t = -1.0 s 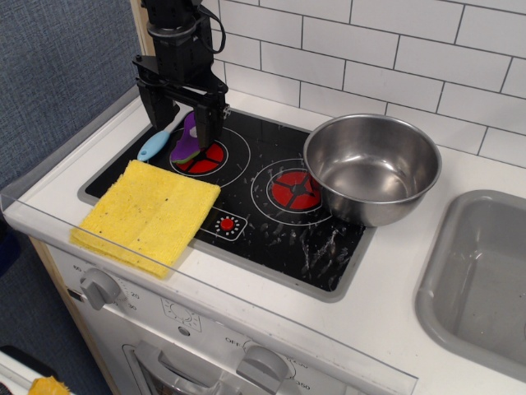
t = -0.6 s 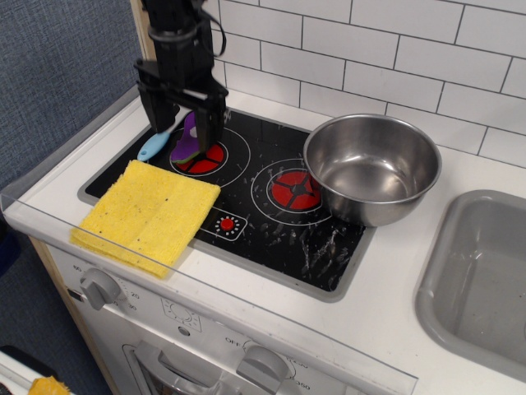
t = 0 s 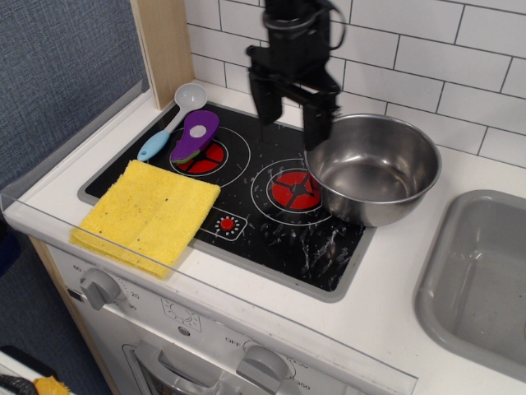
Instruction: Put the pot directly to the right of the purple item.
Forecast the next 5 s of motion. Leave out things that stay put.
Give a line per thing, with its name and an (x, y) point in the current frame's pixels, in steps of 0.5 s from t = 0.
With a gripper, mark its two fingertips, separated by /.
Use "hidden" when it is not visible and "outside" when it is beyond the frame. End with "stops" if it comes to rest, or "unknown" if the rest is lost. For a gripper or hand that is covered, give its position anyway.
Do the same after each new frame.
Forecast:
stainless steel pot: (372, 170) (370, 169) (358, 165) (353, 163) (353, 163) (353, 163) (354, 164) (362, 184) (338, 114) (284, 111) (279, 135)
black robot gripper: (269, 123)/(313, 148) (320, 129)/(363, 156) (314, 138)/(357, 165) (322, 117)/(364, 145) (289, 105)/(332, 132) (272, 131)/(313, 156) (279, 161)/(303, 171) (297, 166)/(311, 174) (277, 104)/(288, 109) (228, 102)/(239, 108) (226, 124)/(239, 131)

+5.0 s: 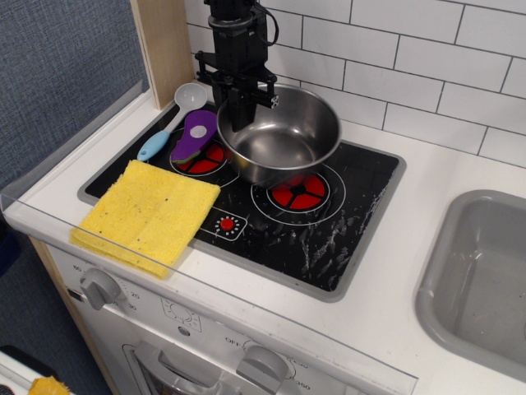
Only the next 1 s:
black robot gripper: (226, 124)/(239, 131) (214, 105)/(250, 121) (201, 88)/(246, 105)

